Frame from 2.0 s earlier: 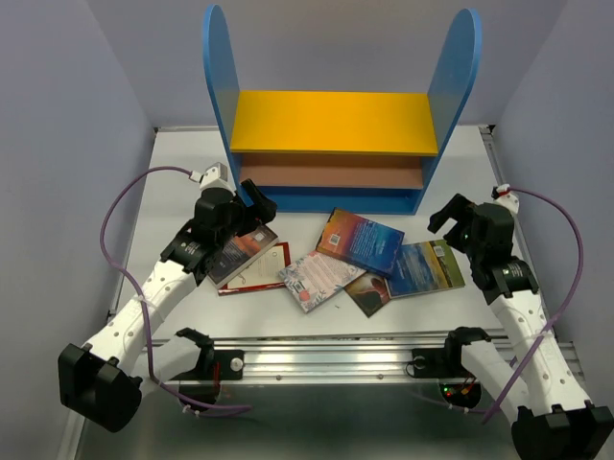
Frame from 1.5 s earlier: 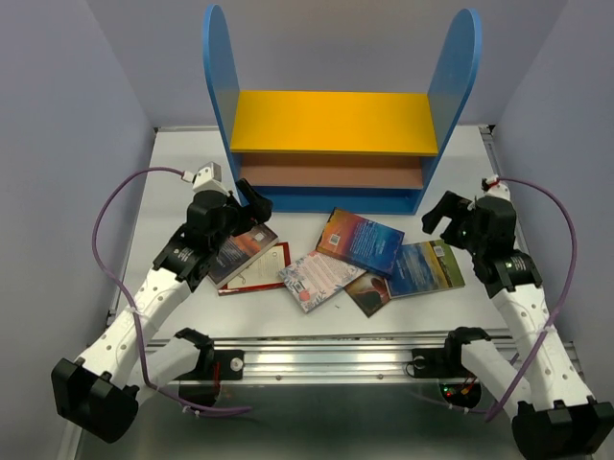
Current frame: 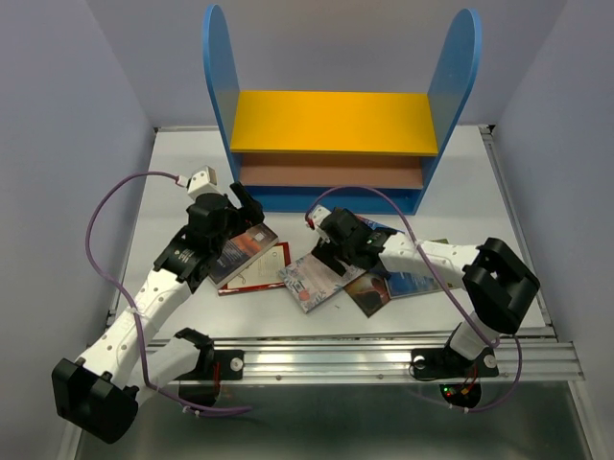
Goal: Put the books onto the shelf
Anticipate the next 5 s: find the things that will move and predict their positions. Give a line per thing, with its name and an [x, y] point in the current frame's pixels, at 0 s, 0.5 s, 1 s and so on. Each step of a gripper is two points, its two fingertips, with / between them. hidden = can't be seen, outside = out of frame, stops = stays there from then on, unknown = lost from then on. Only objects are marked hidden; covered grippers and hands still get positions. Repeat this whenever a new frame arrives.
robot's left gripper: [230, 217]/[259, 205] [230, 220]/[259, 208] [257, 207]/[286, 206] [301, 196]/[313, 227] [335, 188]/[331, 222] [333, 211]/[320, 241] [353, 211]/[344, 242] [352, 225]/[349, 234] [349, 219]/[347, 228] [344, 221]/[343, 230] [336, 236]/[335, 245]
robot's right gripper: [338, 259]/[357, 234] [340, 247]/[344, 242] [341, 247]/[346, 241] [343, 250]/[347, 244] [346, 244]/[350, 237] [350, 237]/[354, 230] [349, 237]/[353, 231] [352, 234]/[357, 228] [365, 227]/[397, 226] [398, 222]/[421, 251] [391, 239]/[406, 272]

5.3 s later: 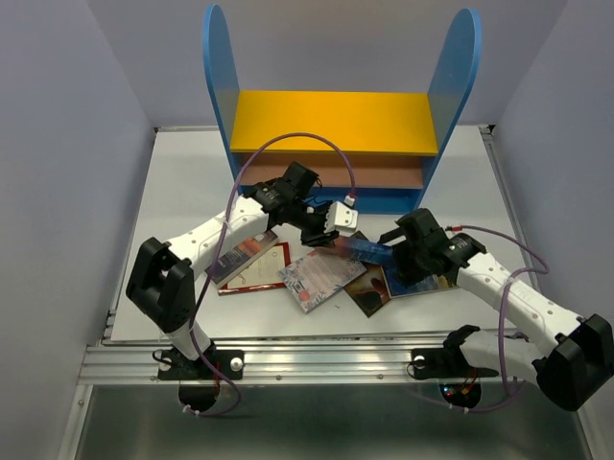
blue and orange book: [356, 249] [355, 246] [354, 247] [353, 246] [355, 241] [362, 229] [359, 206] [362, 150] [330, 82] [288, 61] [272, 66]
robot's left gripper: [336, 237]/[334, 246] [335, 244]/[334, 259] [355, 223]/[359, 256] [358, 232]/[363, 263] [361, 234]/[366, 247] [372, 226]/[375, 235] [355, 191]/[361, 199] [375, 162]/[384, 171] [324, 84]/[338, 85] [275, 65]/[286, 62] [264, 68]/[275, 66]
robot's right gripper: [380, 244]/[393, 273] [388, 241]/[391, 251] [385, 239]/[390, 248] [384, 229]/[389, 237] [377, 223]/[382, 232] [382, 200]/[401, 228] [472, 169]/[483, 202] [469, 193]/[489, 223] [436, 209]/[463, 233] [427, 203]/[454, 225] [422, 203]/[451, 223]

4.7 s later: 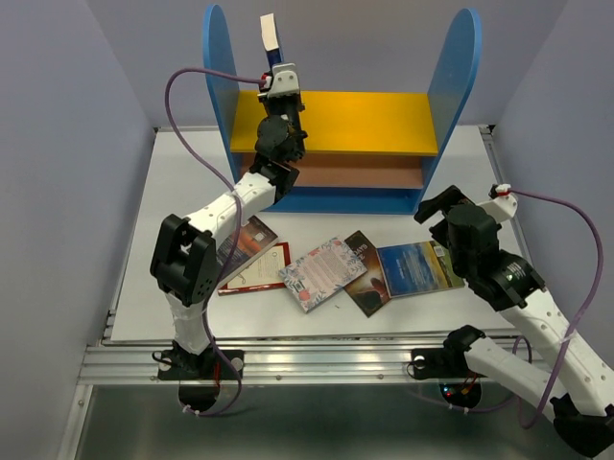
blue and orange book: [277, 63] [268, 68] [260, 72] [255, 75] stops
robot's left gripper: [272, 71]/[283, 69] [256, 67]/[267, 64] [249, 73]/[259, 71] [238, 77]/[258, 71] [229, 84]/[260, 73] [238, 120]/[274, 106] [283, 182]/[317, 185] [294, 252]/[324, 257] [296, 253]/[320, 256] [301, 260]/[310, 261] [299, 266]/[306, 267]
robot's right gripper: [424, 202]/[452, 224] [420, 203]/[450, 223] [422, 201]/[451, 221] [420, 203]/[450, 222] [421, 204]/[449, 223] [420, 205]/[448, 224] [396, 230]/[426, 240] [364, 268]/[390, 275] [341, 283]/[361, 293] [327, 285]/[345, 302] [326, 275]/[339, 293]

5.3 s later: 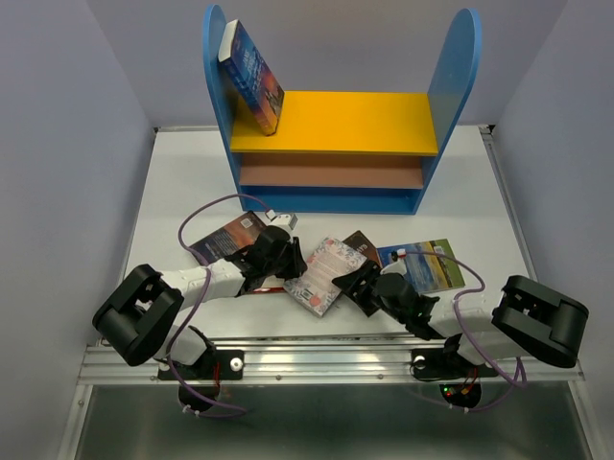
floral book: [325, 276] [323, 269] [320, 263] [319, 256] [314, 252] [308, 249] [305, 249] [307, 256] [309, 267] [315, 216] [320, 154]
robot's left gripper: [300, 267]/[306, 267] [300, 266]/[305, 267] [298, 266]/[305, 266] [286, 234]/[315, 233] [290, 227]/[319, 220] [290, 240]/[319, 228] [300, 247]/[316, 238] [298, 245]/[310, 239] [298, 246]/[305, 244] [298, 223]/[306, 224] [303, 154]/[314, 157]
robot's right gripper: [333, 278]/[342, 287] [332, 270]/[340, 275] [326, 263]/[331, 265] [324, 257]/[330, 255] [316, 259]/[322, 254] [314, 259]/[320, 254] [309, 262]/[316, 257] [305, 269]/[319, 258] [310, 273]/[336, 253] [354, 253]/[385, 253] [373, 251]/[405, 257]

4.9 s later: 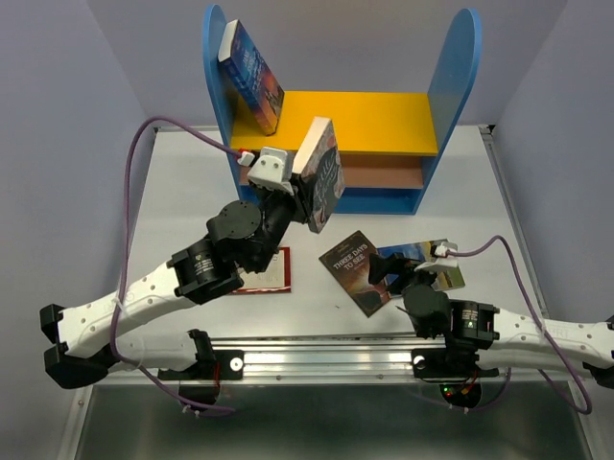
floral book: [319, 174] [310, 95] [296, 70] [283, 74] [277, 76] [273, 77] [268, 79] stops
robot's left gripper: [303, 170]/[313, 173] [299, 73]/[310, 74] [290, 64]/[299, 64] [275, 68]/[284, 66] [262, 71]/[272, 69] [258, 71]/[267, 69] [244, 75]/[264, 69] [240, 79]/[277, 67] [240, 103]/[281, 92] [260, 199]/[294, 193] [303, 215]/[332, 217]
robot's right gripper: [371, 253]/[402, 257] [372, 238]/[407, 245] [366, 226]/[400, 234] [364, 227]/[398, 234] [363, 227]/[397, 234] [364, 227]/[398, 233] [364, 227]/[398, 233] [362, 226]/[395, 232] [362, 227]/[395, 232] [359, 248]/[392, 250] [394, 261]/[420, 281]

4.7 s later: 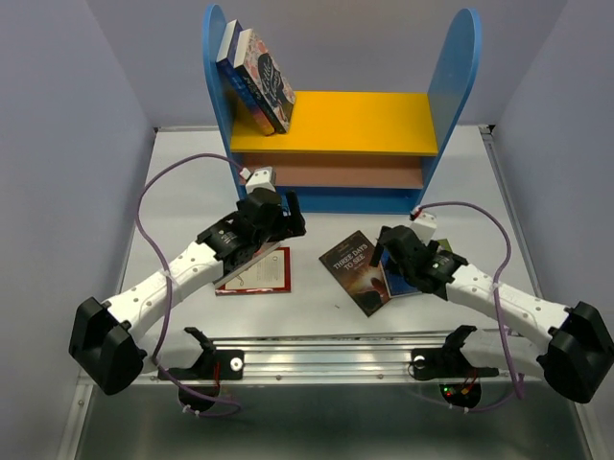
blue and green landscape book: [420, 268] [420, 268] [420, 268] [420, 268] [422, 268] [423, 265] [424, 261] [421, 252] [408, 241] [393, 231] [385, 220]
robot's left gripper: [272, 225]/[303, 221] [335, 210]/[361, 219] [386, 223]/[403, 240] [400, 229]/[410, 242] [392, 251]/[400, 260] [393, 254]/[396, 257] [393, 254]/[396, 256] [389, 252]/[399, 259] [378, 236]/[397, 247] [354, 230]/[374, 238] [363, 224]/[376, 233]
robot's right gripper: [376, 255]/[408, 264] [398, 276]/[419, 301] [404, 280]/[418, 309] [402, 272]/[413, 301] [406, 268]/[416, 297] [415, 269]/[425, 292] [419, 269]/[426, 282] [423, 269]/[424, 270] [417, 254]/[418, 255] [409, 245]/[411, 245] [396, 240]/[397, 240]

